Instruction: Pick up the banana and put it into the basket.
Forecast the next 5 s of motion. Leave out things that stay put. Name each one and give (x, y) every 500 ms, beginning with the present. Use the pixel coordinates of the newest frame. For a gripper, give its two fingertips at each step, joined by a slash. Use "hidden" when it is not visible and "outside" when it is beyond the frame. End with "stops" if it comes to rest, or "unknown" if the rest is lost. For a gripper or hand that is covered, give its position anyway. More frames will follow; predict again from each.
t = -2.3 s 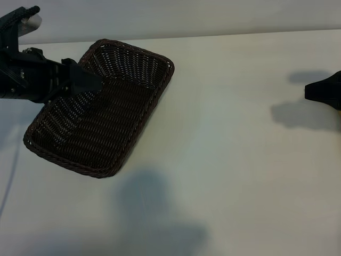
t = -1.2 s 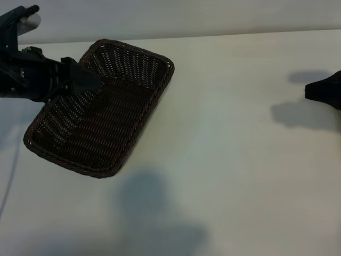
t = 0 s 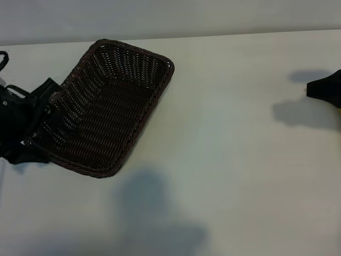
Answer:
dark brown wicker basket: (100, 108) (100, 108) (100, 108) (101, 107) (105, 105) (109, 103) (130, 92) (157, 96) (179, 107) (185, 113) (186, 113)
robot's left gripper: (46, 157)/(66, 132) (42, 170)/(61, 145) (49, 166)/(66, 141) (55, 163)/(71, 137) (61, 165)/(75, 141) (65, 157)/(69, 150) (68, 132)/(74, 126) (80, 112)/(86, 110) (112, 105)/(117, 104) (121, 112)/(126, 111) (119, 112)/(133, 109)

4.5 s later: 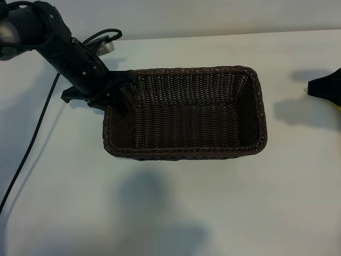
robot's left gripper: (121, 112)/(126, 111) (119, 112)/(133, 109) (111, 109)/(132, 105) (69, 75)/(95, 74) (1, 66)/(32, 68) outside outside outside outside outside outside
robot's right gripper: (313, 89)/(334, 90) (313, 89)/(334, 90) (313, 89)/(334, 90) (313, 89)/(335, 90) (314, 90)/(335, 92) (315, 90)/(336, 91) (315, 90)/(336, 91) (315, 90)/(336, 91) (322, 89)/outside outside outside

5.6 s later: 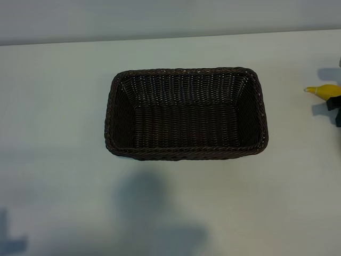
yellow banana: (338, 102) (287, 95) (236, 87) (194, 84) (189, 100) (185, 115) stops
robot's right gripper: outside outside (266, 78)/(281, 72) (188, 92)/(196, 77) (183, 113)/(192, 97) (190, 96)/(209, 73) (296, 52)/(320, 42) outside outside outside outside

